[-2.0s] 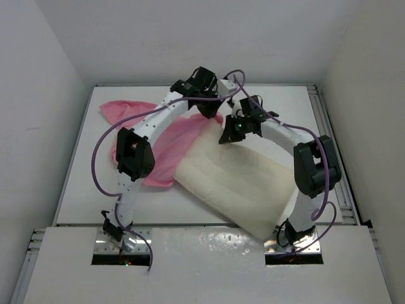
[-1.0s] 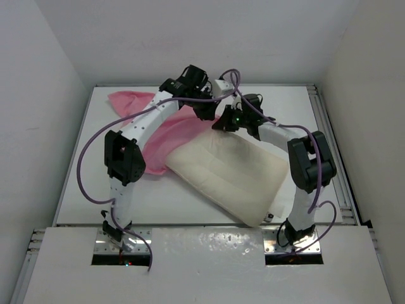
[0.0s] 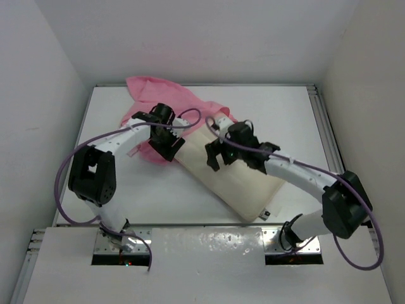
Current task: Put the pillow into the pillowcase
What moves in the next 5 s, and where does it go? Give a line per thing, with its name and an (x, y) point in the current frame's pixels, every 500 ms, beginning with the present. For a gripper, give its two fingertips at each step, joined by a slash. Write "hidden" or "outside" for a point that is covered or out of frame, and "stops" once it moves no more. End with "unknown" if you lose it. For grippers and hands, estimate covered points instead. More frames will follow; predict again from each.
cream pillow: (232, 164) (227, 158) (228, 147) (231, 145) (232, 146) (232, 146) (230, 149) (230, 147) (230, 154) (230, 160) (230, 168)
pink satin pillowcase: (168, 115) (168, 113) (167, 108) (168, 110) (167, 113) (166, 113) (168, 115) (177, 119) (178, 122) (180, 123) (182, 123)
robot's left gripper: (162, 152)/(171, 160) (167, 154)/(168, 154) (176, 135)/(176, 136) (188, 142)/(189, 144) (190, 111)/(195, 117) (201, 102)/(217, 113) (212, 103)/(213, 104) (229, 99)/(230, 99) (225, 119)/(228, 124) (211, 122)/(221, 136) (217, 125)/(227, 139)
robot's right gripper: (209, 162)/(226, 150) (205, 173)/(216, 162) (210, 139)/(211, 139) (208, 133)/(209, 133) (226, 124)/(228, 124) (236, 102)/(252, 106) (232, 122)/(233, 122) (222, 106)/(223, 106) (225, 105)/(237, 112) (243, 137)/(260, 142) (275, 139)/(291, 152)

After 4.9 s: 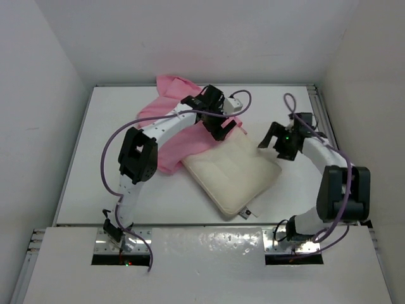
cream pillow: (230, 168) (230, 168) (225, 157) (217, 142) (215, 140) (213, 139) (210, 134) (202, 121) (188, 114) (185, 129) (185, 129)
pink satin pillowcase: (182, 123) (182, 123) (180, 119) (177, 113) (178, 112) (179, 110) (175, 108) (168, 104) (156, 106) (148, 122) (148, 122)
robot's left gripper: (215, 126)/(225, 139) (212, 133)/(221, 146) (216, 134)/(216, 135) (229, 129)/(229, 130) (199, 122)/(212, 138) (155, 151)/(172, 155) (165, 154)/(168, 154) (173, 150)/(174, 151) (191, 154)/(191, 154) (181, 147)/(185, 158) (187, 101)/(203, 112)
robot's right gripper: (259, 147)/(276, 156) (269, 165)/(283, 182) (246, 177)/(250, 184) (238, 137)/(239, 138) (241, 143)/(259, 152) (208, 156)/(227, 144) (200, 162)/(213, 150) (196, 144)/(196, 144) (194, 119)/(195, 119) (213, 127)/(216, 128) (228, 109)/(244, 120)

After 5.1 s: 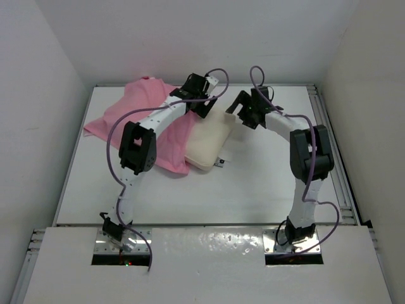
cream pillow: (185, 129) (175, 128) (178, 119) (177, 125) (175, 130) (175, 130) (175, 130) (176, 125) (187, 75) hidden hidden
pink satin pillowcase: (148, 122) (141, 120) (160, 114) (163, 118) (165, 125) (165, 123) (165, 123) (165, 118) (175, 81) (185, 80) (164, 70)
robot's left gripper: (188, 101)/(203, 112) (199, 105)/(200, 106) (219, 93)/(220, 94) (224, 105)/(224, 106) (183, 116)/(193, 128) (131, 172)/(147, 187) (128, 171)/(146, 184) (146, 170)/(147, 170) (114, 42)/(115, 43) (107, 23)/(108, 24) outside
robot's right gripper: (227, 112)/(242, 123) (213, 123)/(214, 124) (208, 100)/(209, 100) (206, 109)/(215, 113) (233, 146)/(234, 146) (220, 149)/(234, 152) (219, 143)/(231, 146) (227, 147)/(227, 147) (258, 52)/(258, 52) (295, 9)/(296, 9) (291, 18)/(291, 18)

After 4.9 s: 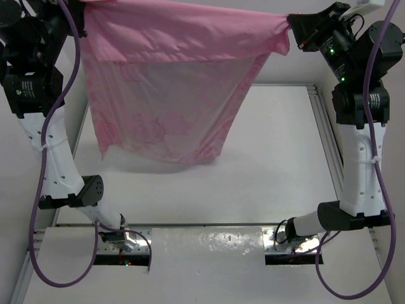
pink satin pillowcase: (173, 73) (137, 63) (139, 73) (177, 84) (218, 97) (212, 131) (197, 152) stops
robot's left gripper: outside outside outside (92, 19)/(93, 19) (124, 52)/(125, 53) (122, 70)/(123, 70) (138, 95)/(138, 95) (140, 90)/(151, 84) (119, 106)/(137, 105) (129, 136)/(144, 145) (155, 106)/(169, 117)
robot's right gripper: (294, 15)/(295, 15) (239, 22)/(240, 22) (193, 60)/(194, 60) (311, 11)/(312, 11) (340, 23)/(341, 23) (323, 18)/(324, 18) (250, 55)/(250, 55) (249, 67)/(267, 74) (259, 113)/(275, 121) (249, 153)/(265, 160) (223, 147)/(241, 152)

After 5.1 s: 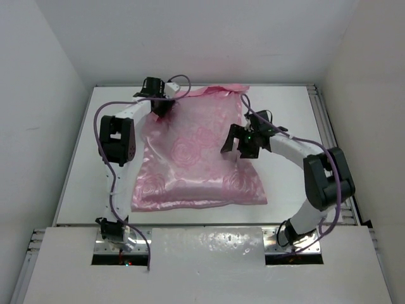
pink satin pillowcase: (197, 151) (196, 151) (192, 161) (191, 160) (191, 160) stops
robot's left gripper: (157, 107)/(164, 113) (154, 89)/(155, 90) (145, 81)/(163, 88) (139, 81)/(158, 88) (146, 86)/(165, 92) (143, 97)/(161, 103) (141, 99)/(160, 104) (140, 99)/(159, 104) (137, 99)/(156, 104) (132, 101)/(151, 106) (140, 107)/(158, 110)
robot's right gripper: (221, 151)/(239, 157) (228, 160)/(228, 161) (222, 167)/(237, 171) (250, 103)/(251, 103) (242, 110)/(242, 110) (244, 96)/(244, 96) (255, 91)/(255, 91) (245, 101)/(245, 101) (240, 105)/(241, 105) (252, 87)/(252, 87) (257, 94)/(268, 106)

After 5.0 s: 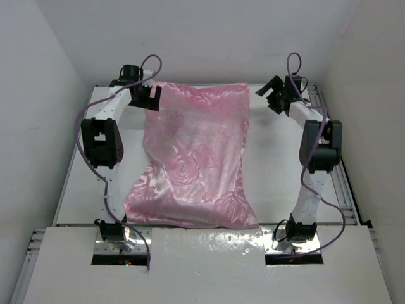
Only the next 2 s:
pink satin pillowcase: (192, 157) (198, 153) (204, 146) stops
robot's left gripper: (140, 107)/(158, 110) (147, 122)/(157, 121) (155, 109)/(156, 109) (139, 100)/(156, 101) (104, 81)/(126, 81)
robot's right gripper: (257, 94)/(268, 106) (234, 124)/(239, 130) (241, 109)/(241, 110) (256, 103)/(268, 117) (286, 116)/(305, 127)

